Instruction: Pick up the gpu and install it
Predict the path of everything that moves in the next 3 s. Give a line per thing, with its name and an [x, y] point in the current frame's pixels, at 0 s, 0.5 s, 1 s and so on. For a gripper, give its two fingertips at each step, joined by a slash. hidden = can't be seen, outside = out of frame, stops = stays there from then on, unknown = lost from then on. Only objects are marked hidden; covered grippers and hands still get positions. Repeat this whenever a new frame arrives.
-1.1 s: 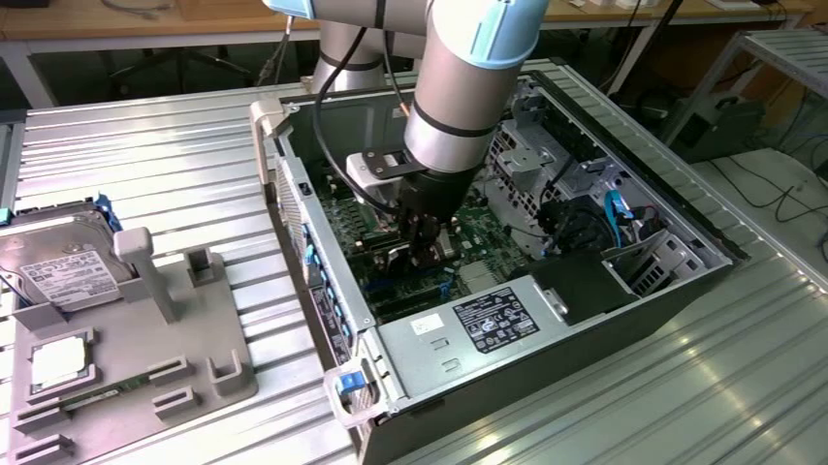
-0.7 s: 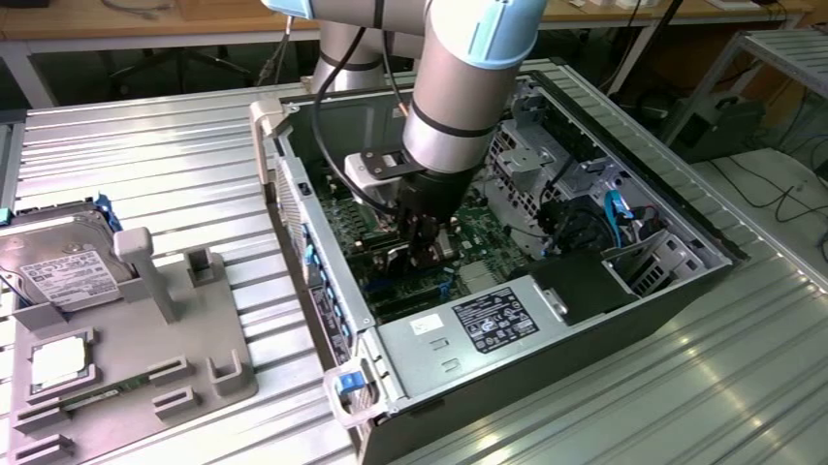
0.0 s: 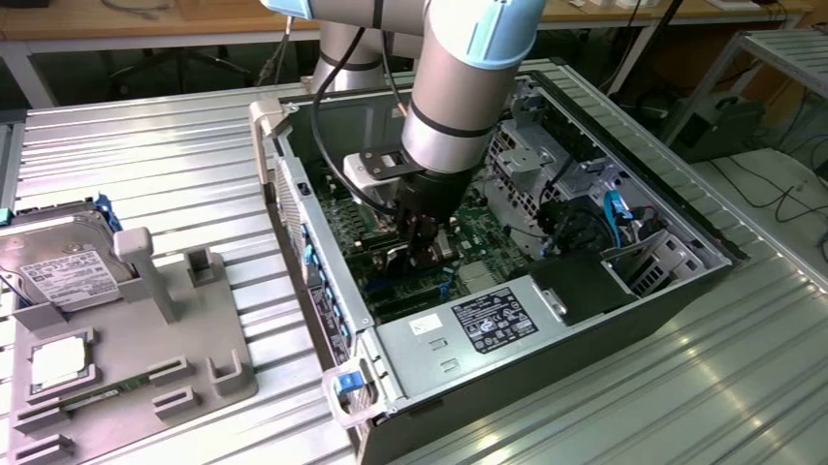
gripper: [401, 256]/[407, 268] [401, 256]/[407, 268] [400, 259]/[406, 271] [400, 260]/[406, 272] [400, 259]/[406, 271] [400, 250]/[409, 266] [403, 238]/[412, 255]

